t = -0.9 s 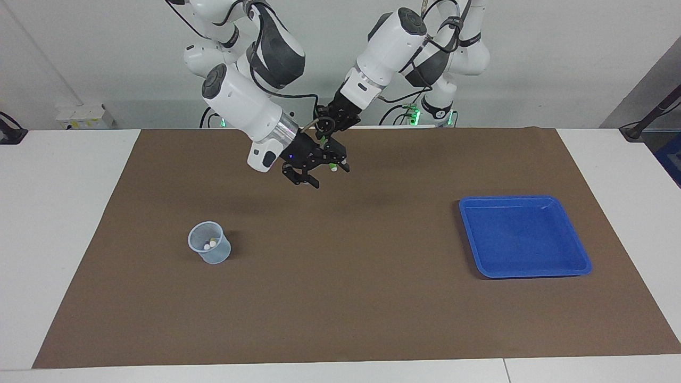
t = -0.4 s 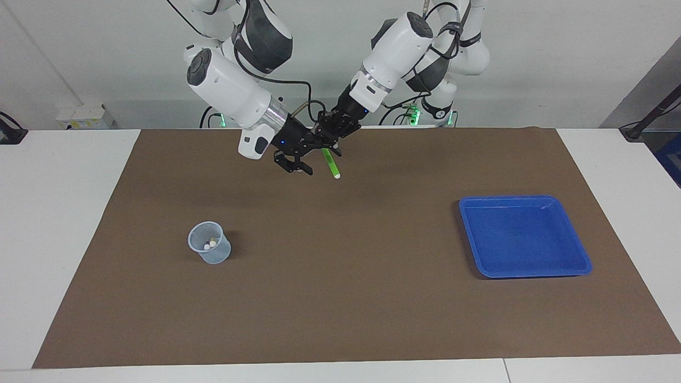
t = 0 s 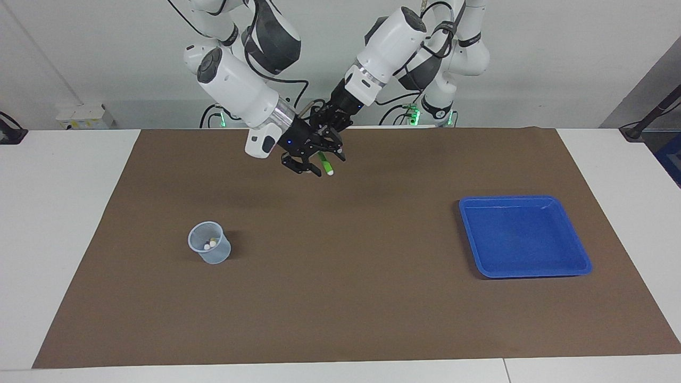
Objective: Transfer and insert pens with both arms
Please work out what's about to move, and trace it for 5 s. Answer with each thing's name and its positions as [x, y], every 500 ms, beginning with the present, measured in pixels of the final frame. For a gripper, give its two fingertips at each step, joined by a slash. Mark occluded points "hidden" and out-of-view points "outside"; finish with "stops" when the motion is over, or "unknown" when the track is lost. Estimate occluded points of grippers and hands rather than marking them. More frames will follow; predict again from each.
green pen with white tip: [325, 162] [324, 165] [323, 165] [286, 181] [248, 197] [215, 213] [207, 232] [203, 236] [202, 238] [207, 246] [208, 248]
robot's left gripper: [309, 142]/[314, 143] [310, 142]/[314, 143] [309, 142]/[315, 143] [302, 127]/[326, 130] [328, 128]/[354, 127] [402, 151]/[428, 145] [479, 154]/[505, 145] [513, 148]/[542, 137] [515, 162]/[547, 150] [514, 146]/[546, 134] [515, 144]/[549, 136]
robot's right gripper: [321, 173]/[343, 159] [328, 173]/[334, 169] [328, 173]/[334, 169] [327, 174]/[332, 171] [290, 203]/[296, 198] [215, 228]/[221, 222] [213, 247]/[219, 241] [207, 247]/[213, 242] [210, 245]/[215, 240] [200, 254]/[217, 238] [178, 250]/[210, 226]

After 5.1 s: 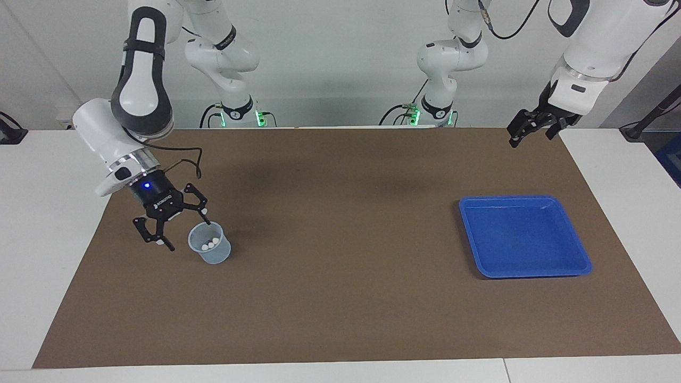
robot's right gripper: [176, 249]/[209, 225] [153, 237]/[193, 221] [153, 237]/[193, 221] [152, 236]/[192, 220] [155, 222]/[194, 210] [165, 203]/[203, 197] [139, 146]/[181, 147] [140, 142]/[181, 143] [142, 128]/[181, 129] stops

